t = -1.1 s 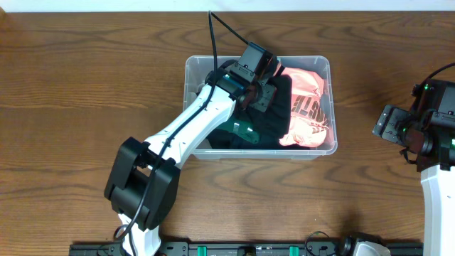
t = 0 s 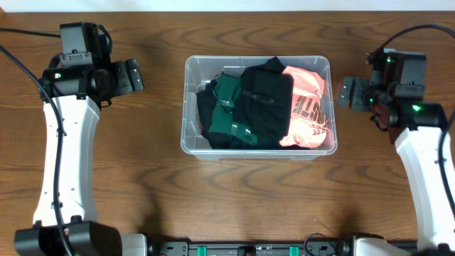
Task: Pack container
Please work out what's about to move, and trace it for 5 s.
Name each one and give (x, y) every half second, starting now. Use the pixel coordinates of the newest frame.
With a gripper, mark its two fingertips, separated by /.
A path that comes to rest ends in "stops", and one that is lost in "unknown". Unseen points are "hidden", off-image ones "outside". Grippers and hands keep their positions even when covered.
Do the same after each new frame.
robot's left gripper: (98, 88)/(136, 78) (102, 140)/(141, 131) (108, 169)/(146, 160) (108, 169)/(147, 160) (108, 169)/(147, 160) (108, 170)/(147, 160) (108, 170)/(147, 160) (107, 176)/(146, 167) (114, 153)/(152, 148) (118, 146)/(156, 144) (118, 145)/(156, 144)
robot's right gripper: (343, 88)/(381, 93) (356, 134)/(397, 143) (352, 167)/(391, 177) (350, 169)/(390, 179) (344, 147)/(385, 149) (338, 142)/(377, 143) stops

